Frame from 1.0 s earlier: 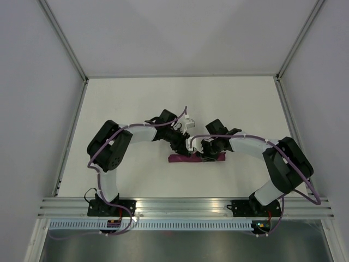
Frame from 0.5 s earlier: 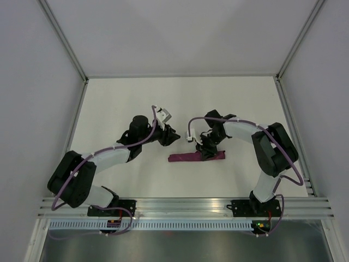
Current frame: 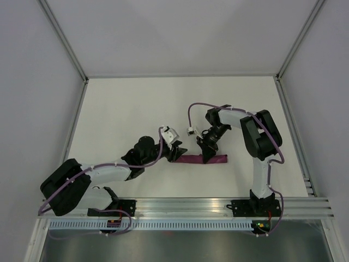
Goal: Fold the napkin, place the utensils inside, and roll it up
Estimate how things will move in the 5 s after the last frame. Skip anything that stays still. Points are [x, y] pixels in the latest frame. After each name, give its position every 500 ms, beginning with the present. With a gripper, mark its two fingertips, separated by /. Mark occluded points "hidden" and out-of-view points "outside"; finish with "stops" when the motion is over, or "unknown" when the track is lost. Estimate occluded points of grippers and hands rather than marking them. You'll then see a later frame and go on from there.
rolled purple napkin: [199, 159] [203, 164] [204, 164] [204, 165] [205, 161] [207, 157] [210, 153] [213, 152] [216, 152] [218, 152] [220, 151]
robot's left gripper: [183, 142]/[187, 148] [198, 153]/[201, 161] [202, 161]/[203, 170] [202, 161]/[203, 166] [204, 160]/[205, 163] [206, 157]/[206, 160] [208, 153]/[210, 156] [212, 153]/[214, 155] [215, 152]/[218, 153] [218, 151]/[220, 152] [219, 149]/[222, 150]
robot's right gripper: [204, 162]/[204, 160] [207, 167]/[207, 165] [208, 166]/[208, 165] [208, 167]/[208, 166] [208, 160]/[210, 156] [219, 128]/[225, 124] [231, 132]/[238, 130] [230, 136]/[238, 134] [227, 139]/[234, 139] [230, 135]/[240, 135] [229, 137]/[240, 138]

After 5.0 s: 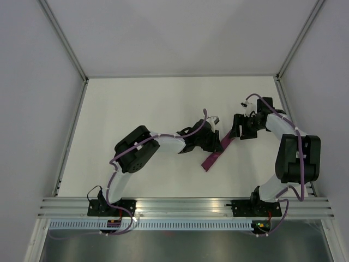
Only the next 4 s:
rolled purple napkin: [220, 151] [221, 148] [222, 145] [223, 139] [224, 132] [225, 127] stops
robot's left gripper: [219, 149]/[222, 150] [222, 147]/[225, 147] [221, 144]/[225, 143] [218, 143]/[223, 142] [210, 146]/[215, 146] [205, 146]/[210, 145] [205, 145]/[209, 144] [203, 144]/[208, 144] [186, 130]/[191, 130]
robot's right gripper: [229, 137]/[240, 138] [223, 141]/[232, 142] [221, 137]/[225, 137] [222, 132]/[225, 132] [224, 124]/[228, 124] [222, 121]/[230, 119] [220, 121]/[230, 119] [218, 121]/[232, 119] [252, 105]/[269, 104]

